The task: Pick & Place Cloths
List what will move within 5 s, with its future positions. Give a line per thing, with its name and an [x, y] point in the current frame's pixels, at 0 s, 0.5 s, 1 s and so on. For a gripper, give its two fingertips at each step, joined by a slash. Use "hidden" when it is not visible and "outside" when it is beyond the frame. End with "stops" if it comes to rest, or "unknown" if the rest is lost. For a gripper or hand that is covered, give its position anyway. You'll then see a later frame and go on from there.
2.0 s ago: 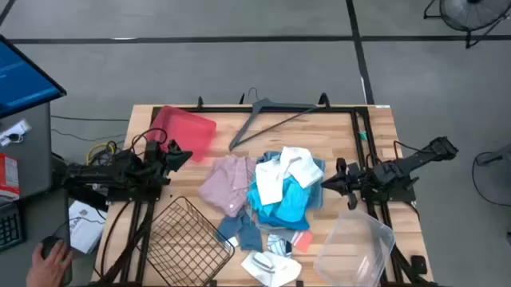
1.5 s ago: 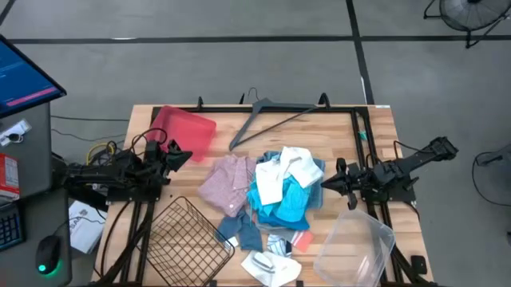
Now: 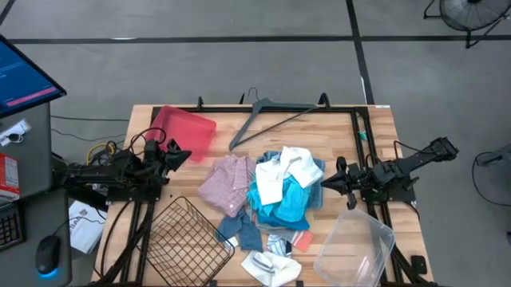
robot's left gripper: [191, 153]/[191, 153] [191, 153]/[191, 153] [189, 150]/[189, 150] [189, 148]/[189, 148] [189, 148]/[189, 148] [189, 148]/[189, 148] [186, 146]/[185, 146] [212, 137]/[211, 149] [259, 152]/[260, 169] [277, 146]/[279, 163] [283, 148]/[284, 158]
robot's right gripper: [320, 184]/[320, 183] [324, 178]/[324, 178] [338, 143]/[338, 139] [302, 144]/[311, 128] [278, 176]/[282, 159] [280, 169]/[281, 167] [276, 150]/[276, 149] [275, 146]/[275, 146] [275, 145]/[275, 145] [273, 150]/[273, 150] [273, 161]/[273, 161]

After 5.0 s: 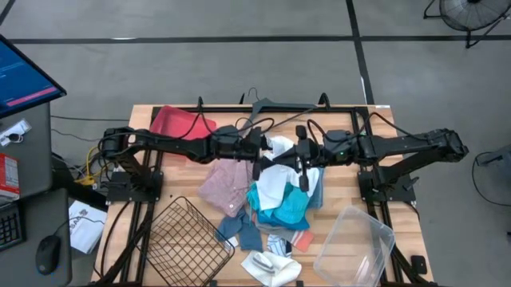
white shirt: [281, 172] [255, 155] [199, 204] [185, 223] [184, 231] [181, 241] [188, 255] stops
robot's left gripper: [283, 148]/[284, 158] [267, 140]/[267, 140] [200, 188]/[200, 188] [189, 226]/[189, 226] [187, 256]/[187, 256] [182, 262]/[182, 262] [185, 256]/[182, 265] [215, 220]/[214, 232] [255, 151]/[258, 166] [286, 160]/[287, 181] [298, 170]/[298, 190]
robot's right gripper: [273, 161]/[273, 161] [279, 145]/[279, 143] [301, 131]/[301, 130] [290, 140]/[290, 140] [287, 145]/[287, 144] [287, 143]/[287, 143] [287, 147]/[288, 139] [290, 164]/[292, 151] [302, 173]/[304, 161] [311, 173]/[313, 161] [309, 174]/[311, 162]

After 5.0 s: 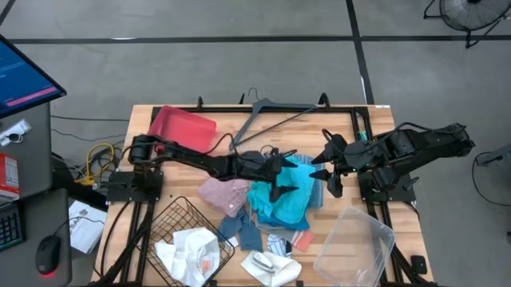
turquoise garment: [282, 189] [281, 190] [274, 186] [267, 182] [214, 212] [161, 226] [162, 243] [172, 245] [182, 247] stops
robot's left gripper: [298, 170]/[298, 190] [290, 182]/[291, 201] [282, 186]/[282, 187] [280, 167]/[280, 167] [210, 200]/[210, 200] [165, 213]/[165, 213] [173, 241]/[173, 241] [201, 252]/[201, 253] [201, 254]/[201, 254] [198, 247]/[196, 249] [194, 246]/[186, 258]

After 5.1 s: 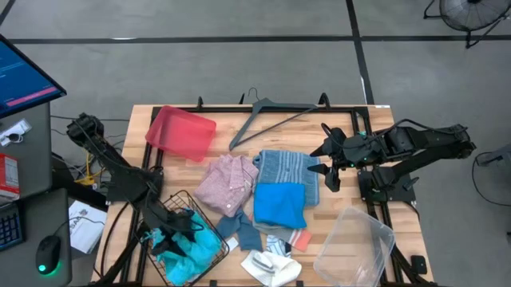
white shirt: [187, 254] hidden hidden hidden hidden hidden hidden hidden hidden hidden [190, 236]
turquoise garment: [186, 246] [186, 247] [186, 246] [186, 246] [186, 246] [186, 246] [186, 246] [186, 246] [186, 245] [187, 237] [189, 231]
bright blue cloth: [280, 205] [280, 205] [280, 205] [280, 205] [279, 205] [274, 203] [258, 205] [221, 229] [186, 251] [185, 236] [184, 226]
black wire basket: [182, 241] [182, 241] [182, 241] [182, 241] [182, 241] [182, 241] [182, 241] [182, 241] [182, 239] [183, 232] [184, 226]
robot's left gripper: [193, 246]/[185, 258] [201, 215]/[193, 226] [243, 162]/[245, 176] [274, 191]/[272, 207] [274, 203]/[271, 218] [267, 203]/[267, 203] [256, 193]/[256, 193] [210, 233]/[210, 233] [181, 246]/[181, 246] [182, 229]/[182, 229] [184, 222]/[184, 223]
robot's right gripper: [307, 167]/[310, 155] [304, 172]/[307, 161] [305, 188]/[307, 178] [313, 186]/[314, 175] [311, 187]/[312, 176] [307, 186]/[308, 175] [305, 184]/[306, 174] [304, 181]/[306, 171] [303, 178]/[306, 168] stops

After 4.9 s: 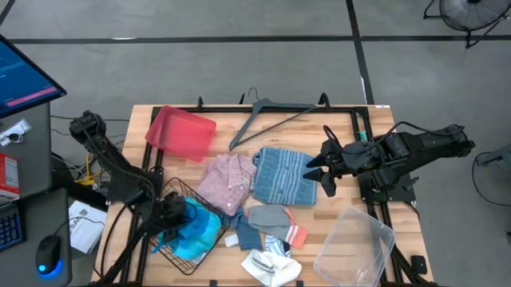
gray-blue striped towel: [285, 176] [285, 176] [285, 176] [285, 176] [285, 176] [285, 176] [285, 176] [285, 176] [286, 175] [288, 173] [294, 165]
robot's left gripper: [184, 222]/[184, 222] [180, 226]/[178, 234] [173, 237]/[170, 242] [175, 252]/[175, 252] [178, 232]/[178, 232] [179, 239]/[179, 239] [178, 233]/[173, 238] [183, 223]/[177, 227] [185, 220]/[179, 225] [187, 218]/[181, 223] [189, 216]/[184, 222]
robot's right gripper: [303, 176]/[306, 166] [303, 176]/[306, 165] [303, 176]/[306, 165] [303, 176]/[306, 165] [303, 175]/[306, 165] [297, 177]/[300, 167] [283, 181]/[288, 166] [283, 181]/[287, 163] [284, 183]/[289, 170] [286, 170]/[288, 167] [296, 165]/[298, 161]

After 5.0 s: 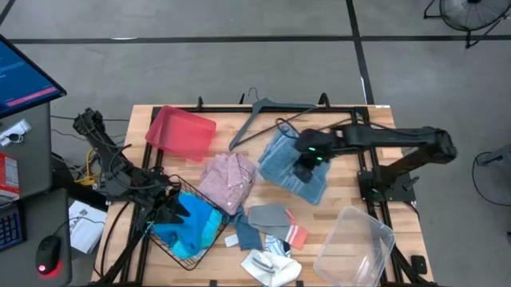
gray-blue striped towel: [294, 165] [315, 201] [361, 234] [353, 247] [347, 250] [342, 243] stops
clear plastic bin: [354, 250] [354, 250] [354, 250] [354, 250] [351, 251] [345, 244] stops
robot's left gripper: [189, 216]/[184, 222] [190, 214]/[185, 220] [190, 214]/[185, 220] [190, 214]/[185, 221] [190, 214]/[185, 221] [190, 214]/[185, 221] [190, 214]/[185, 221] [191, 213]/[186, 219] [211, 178]/[208, 190] [248, 177]/[251, 191] [245, 186]/[252, 197]
robot's right gripper: [296, 165]/[298, 161] [324, 196]/[324, 191] [361, 228]/[363, 223] [349, 249]/[352, 244] [345, 253]/[348, 249] [338, 242]/[341, 238] [337, 242]/[340, 236] [338, 250]/[346, 234] [335, 238]/[340, 225] [330, 232]/[335, 220] [330, 232]/[334, 219]

